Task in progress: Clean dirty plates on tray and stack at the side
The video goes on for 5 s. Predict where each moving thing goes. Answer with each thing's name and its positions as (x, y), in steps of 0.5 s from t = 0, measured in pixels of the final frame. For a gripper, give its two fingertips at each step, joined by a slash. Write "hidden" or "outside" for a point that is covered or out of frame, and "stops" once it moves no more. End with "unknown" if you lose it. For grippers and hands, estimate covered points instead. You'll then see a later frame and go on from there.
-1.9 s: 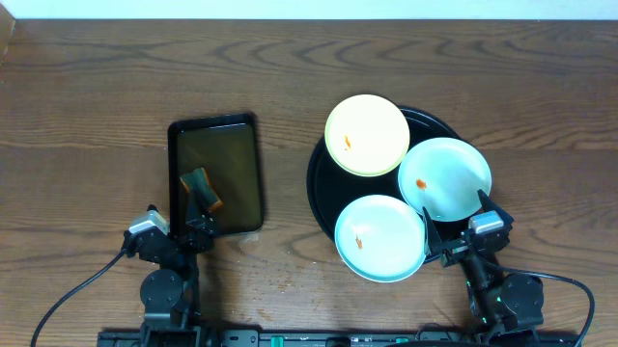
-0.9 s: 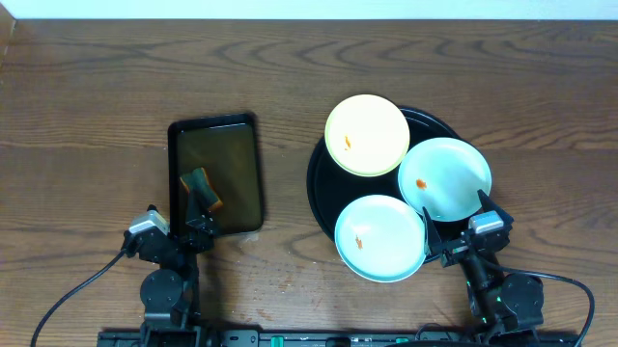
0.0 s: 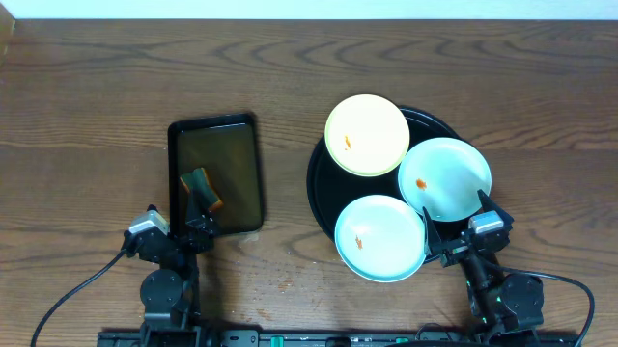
green and orange sponge: (201, 190) (200, 191) (200, 191) (201, 192) (202, 192) (204, 193) (207, 193) (210, 194) (212, 195) (218, 190) (221, 184)
robot's left gripper: (157, 196)/(198, 185) (182, 191)/(221, 188) (183, 173)/(226, 175) (182, 147)/(227, 138) (185, 174)/(228, 158) (208, 184)/(223, 176) (219, 188)/(221, 186) (201, 170)/(227, 158) (213, 174)/(215, 173) (203, 166)/(226, 159) (224, 173)/(226, 172)
robot's right gripper: (425, 210)/(477, 194) (423, 210)/(473, 192) (424, 203)/(476, 176) (408, 149)/(456, 132) (397, 155)/(434, 145) (403, 157)/(436, 150) stops

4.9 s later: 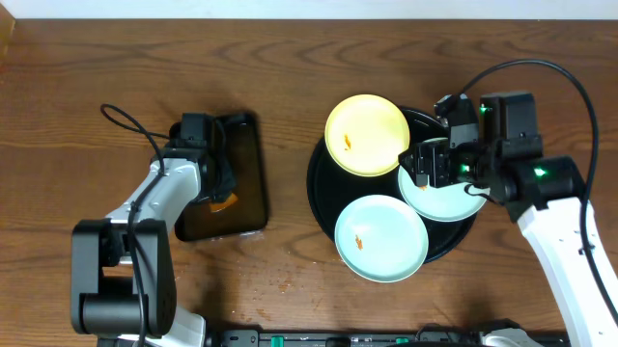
yellow plate: (367, 135) (367, 135) (368, 135) (369, 135) (372, 140) (377, 146) (377, 149) (374, 151) (373, 152) (372, 153) (371, 156)
light blue plate: (444, 179) (444, 179) (445, 180) (446, 181) (450, 185) (454, 189) stops
green and orange sponge: (219, 189) (227, 166) (272, 152) (316, 138) (358, 136) (371, 145) (354, 143) (320, 133) (255, 141) (234, 171) (222, 189)
robot's left gripper: (222, 172)/(225, 171) (231, 144)/(233, 143) (302, 113)/(305, 113) (333, 120)/(335, 120) (373, 124)/(375, 125) (384, 139)/(386, 139) (352, 132)/(354, 133) (328, 114)/(330, 114) (239, 125)/(241, 125) (219, 166)/(238, 162) (296, 128)/(322, 131)
robot's right gripper: (401, 158)/(435, 152) (400, 132)/(417, 130) (408, 119)/(426, 119) (406, 134)/(406, 134) (413, 148)/(413, 148) (419, 150)/(419, 150) (416, 152)/(416, 152) (414, 154)/(414, 154) (415, 154)/(415, 154) (415, 154)/(415, 154) (409, 155)/(409, 155)

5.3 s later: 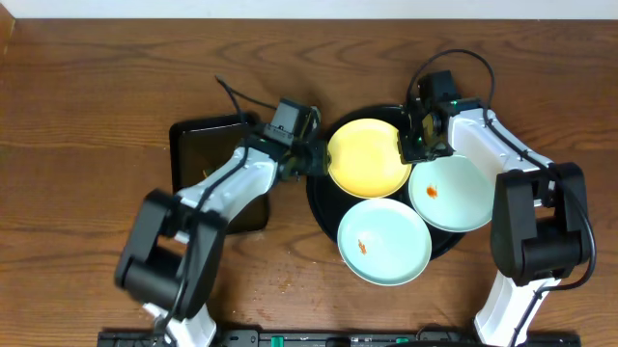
yellow plate: (369, 158) (368, 157) (364, 153) (370, 155) (370, 157) (371, 159) (370, 160) (359, 160) (303, 161) (246, 163) (242, 171)
robot's left gripper: (325, 150)/(342, 151) (342, 153)/(343, 153) (333, 145)/(334, 144) (338, 144)/(339, 144) (340, 154)/(341, 154) (342, 155)/(343, 154) (342, 154)/(343, 154) (328, 155)/(346, 154) (223, 146)/(244, 137) (154, 169)/(179, 155) (149, 174)/(174, 159)
robot's right gripper: (408, 155)/(408, 155) (408, 155)/(408, 155) (409, 145)/(413, 145) (403, 145)/(411, 145) (408, 148)/(415, 148) (402, 151)/(403, 151) (401, 154)/(401, 154) (403, 154)/(403, 155) (360, 127)/(361, 127) (266, 141)/(267, 141) (258, 132)/(258, 132)

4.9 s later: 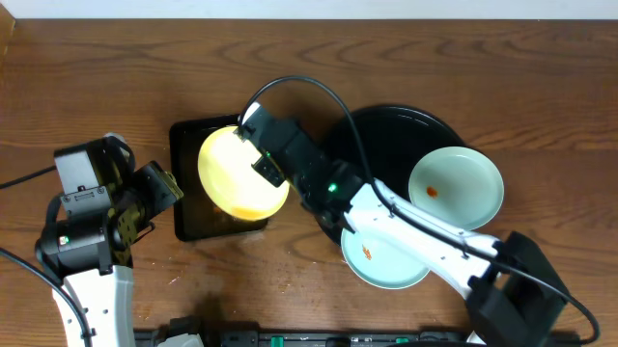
yellow plate: (243, 173) (237, 165) (252, 154) (282, 141) (312, 129) (274, 135) (241, 145) (301, 139) (401, 128) (501, 116) (528, 131)
robot's left gripper: (149, 174)/(174, 159) (149, 174)/(174, 160) (150, 174)/(175, 160) (154, 174)/(178, 160) (154, 174)/(178, 159) (155, 174)/(178, 160) (155, 174)/(178, 160) (155, 174)/(178, 160) (161, 165)/(184, 152) stops
robot's right gripper: (260, 134)/(260, 134) (259, 124)/(259, 124) (280, 108)/(280, 108) (374, 96)/(374, 96) (365, 99)/(365, 99) (279, 100)/(279, 100) (246, 117)/(246, 117) (275, 110)/(275, 110) (391, 98)/(391, 98) (548, 120)/(548, 120) (587, 177)/(587, 177)

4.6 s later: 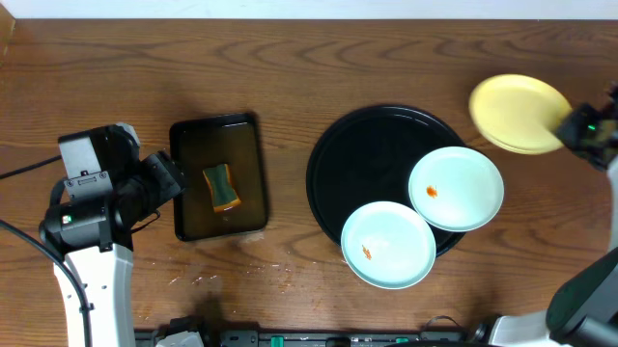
yellow plate: (520, 114) (530, 136) (540, 158) stops
light blue plate: (456, 189) (456, 189) (456, 189) (459, 182) (465, 166) (425, 161) (386, 155) (375, 155) stops
robot's left gripper: (162, 164)/(185, 151) (163, 163)/(186, 150) (197, 150)/(223, 145) (210, 149)/(236, 145) (210, 149)/(236, 145) (210, 149)/(236, 145) (210, 150)/(236, 146) (214, 151)/(240, 147) (212, 163)/(236, 157) (222, 173)/(236, 168) (222, 167)/(237, 162)
robot's right gripper: (569, 132)/(569, 132) (586, 178)/(586, 178) (547, 145)/(563, 163) (496, 186)/(516, 197) (500, 191)/(500, 191) (437, 157)/(437, 157) (415, 151)/(426, 152) (411, 159)/(419, 159) stops

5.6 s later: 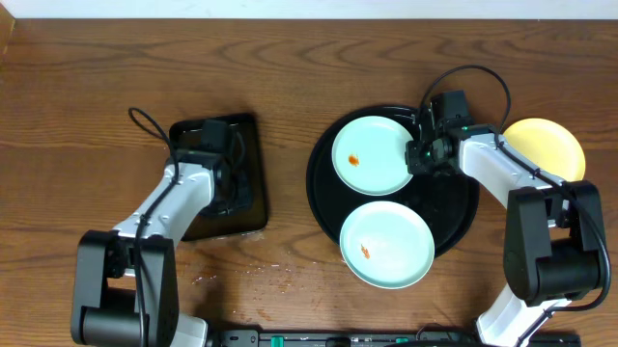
green and orange sponge: (225, 194) (224, 195) (224, 192) (229, 190) (248, 174) (267, 158) (289, 147) (319, 152) (349, 157) (361, 153) (348, 135)
robot's left gripper: (235, 195)/(250, 191) (230, 199)/(243, 195) (220, 171)/(243, 168) (232, 188)/(234, 188) (231, 171)/(233, 171) (246, 146)/(248, 145) (305, 132)/(308, 132) (348, 131)/(350, 131) (376, 150)/(378, 150) (366, 148)/(368, 149) (339, 136)/(341, 137)
robot's right gripper: (411, 163)/(418, 163) (411, 163)/(418, 163) (411, 164)/(418, 163) (411, 164)/(418, 163) (409, 164)/(419, 163) (411, 143)/(415, 143) (413, 164)/(413, 164) (410, 152)/(410, 152) (409, 157)/(409, 157) (407, 160)/(407, 160) (402, 164)/(402, 164)

